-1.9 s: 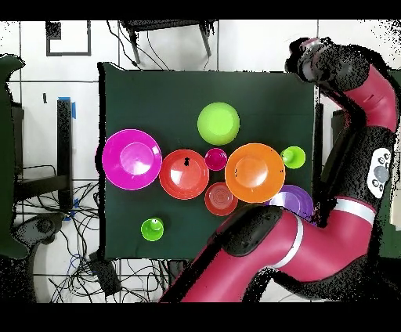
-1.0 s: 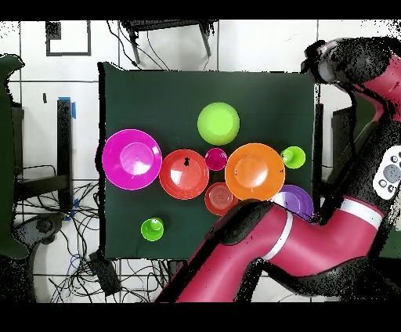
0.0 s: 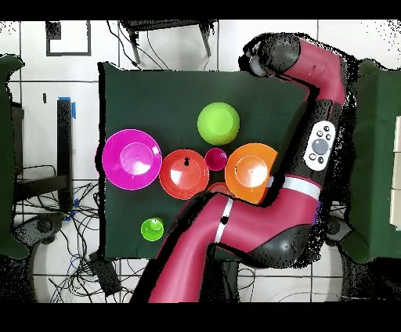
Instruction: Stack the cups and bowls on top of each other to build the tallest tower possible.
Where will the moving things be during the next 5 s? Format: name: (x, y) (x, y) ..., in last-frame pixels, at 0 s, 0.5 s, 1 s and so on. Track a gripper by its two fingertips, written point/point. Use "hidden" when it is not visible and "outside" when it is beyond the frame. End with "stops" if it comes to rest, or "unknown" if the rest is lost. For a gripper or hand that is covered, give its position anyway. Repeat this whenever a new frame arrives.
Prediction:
gripper: (264, 54)/(271, 65) (243, 54)/(248, 66) (227, 46)/(231, 59) (203, 33)/(205, 46) (186, 31)/(188, 44) (187, 32)/(189, 45) (184, 34)/(186, 47) (165, 27)/(167, 41) (146, 32)/(149, 46) (127, 44)/(130, 58) (107, 64)/(110, 78)

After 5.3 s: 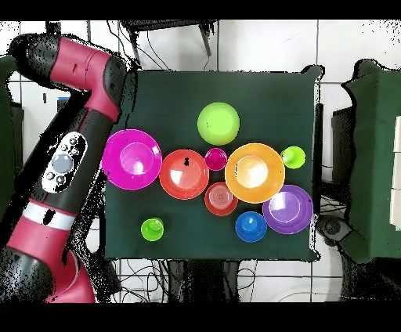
gripper: (104, 81)/(106, 95) (124, 91)/(125, 106) (156, 97)/(155, 112) (171, 104)/(169, 119) (174, 104)/(172, 119) (195, 103)/(193, 118) (206, 103)/(204, 117) (198, 92)/(197, 107) (186, 84)/(186, 98) (179, 83)/(179, 98) (170, 83)/(170, 96)

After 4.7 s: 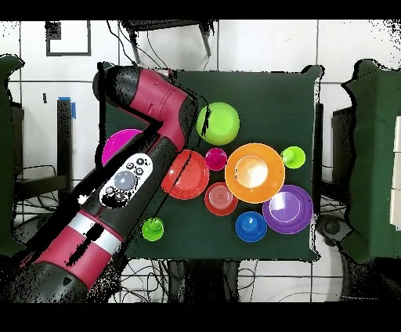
gripper: (177, 84)/(177, 98) (167, 82)/(167, 95) (153, 75)/(154, 89) (145, 70)/(147, 85) (142, 71)/(143, 85) (134, 76)/(135, 90) (107, 84)/(109, 97) (93, 92)/(96, 106) (112, 99)/(113, 113) (137, 107)/(136, 121) (143, 114)/(143, 128)

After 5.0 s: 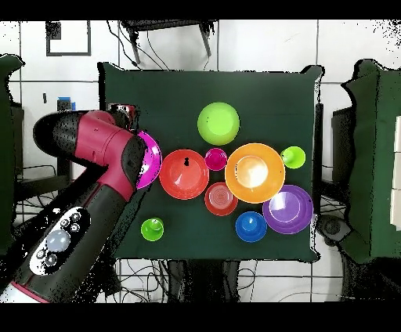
gripper: (143, 114)/(143, 128) (148, 113)/(148, 127) (157, 107)/(157, 121) (159, 107)/(158, 121) (160, 105)/(159, 119) (161, 105)/(161, 119) (163, 108)/(163, 121) (167, 113)/(167, 126) (170, 115)/(170, 128) (170, 114)/(170, 127) (169, 111)/(168, 124)

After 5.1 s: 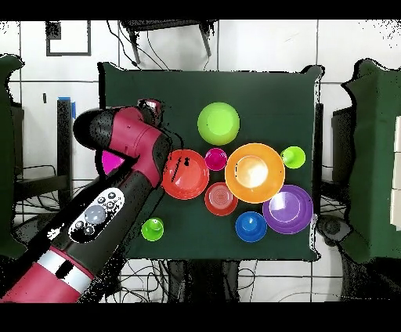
gripper: (167, 108)/(166, 120) (159, 103)/(156, 115) (152, 108)/(149, 119) (151, 109)/(147, 121) (151, 108)/(147, 120) (149, 106)/(146, 118) (146, 101)/(142, 113) (144, 103)/(140, 115) (141, 110)/(137, 122) (141, 113)/(137, 125) (142, 113)/(138, 125)

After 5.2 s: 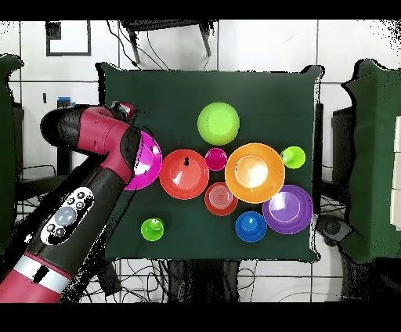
gripper: (142, 113)/(138, 125) (143, 110)/(140, 122) (145, 106)/(141, 118) (145, 106)/(142, 118) (148, 109)/(144, 121) (149, 109)/(146, 121) (150, 105)/(147, 117) (151, 106)/(148, 117) (149, 109)/(146, 121) (150, 113)/(146, 125) (154, 118)/(151, 129)

